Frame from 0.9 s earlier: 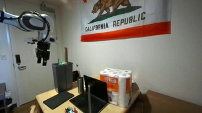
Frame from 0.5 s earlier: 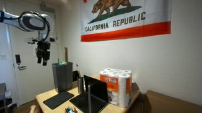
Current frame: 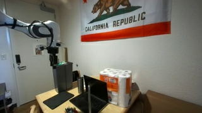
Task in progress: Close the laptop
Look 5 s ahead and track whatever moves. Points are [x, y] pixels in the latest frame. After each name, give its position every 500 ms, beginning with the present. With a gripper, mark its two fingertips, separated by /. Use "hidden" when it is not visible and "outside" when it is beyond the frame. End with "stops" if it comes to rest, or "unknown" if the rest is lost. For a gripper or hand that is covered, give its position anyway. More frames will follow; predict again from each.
gripper: [55, 69]/[52, 66] [67, 71]/[66, 68] [75, 72]/[76, 70] [80, 75]/[82, 72] [84, 76]/[86, 73] [84, 78]/[86, 75] [83, 78]/[85, 75] [84, 78]/[86, 75] [85, 81]/[87, 78] [82, 80]/[84, 77] [72, 79]/[76, 77]

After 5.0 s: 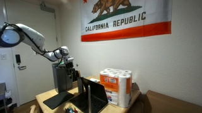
black and silver laptop: [90, 96] [90, 96] [90, 96] [90, 96] [90, 96] [90, 98] [89, 99] [89, 101] stops
gripper: [72, 79]/[76, 77] [68, 78]/[72, 76] [76, 75]/[79, 73] [83, 76]/[85, 74] [84, 78]/[85, 76] [83, 80]/[84, 78] [81, 82]/[83, 80] [74, 90]/[77, 87] [65, 98]/[69, 96] [62, 100]/[66, 98] [62, 92]/[67, 90]

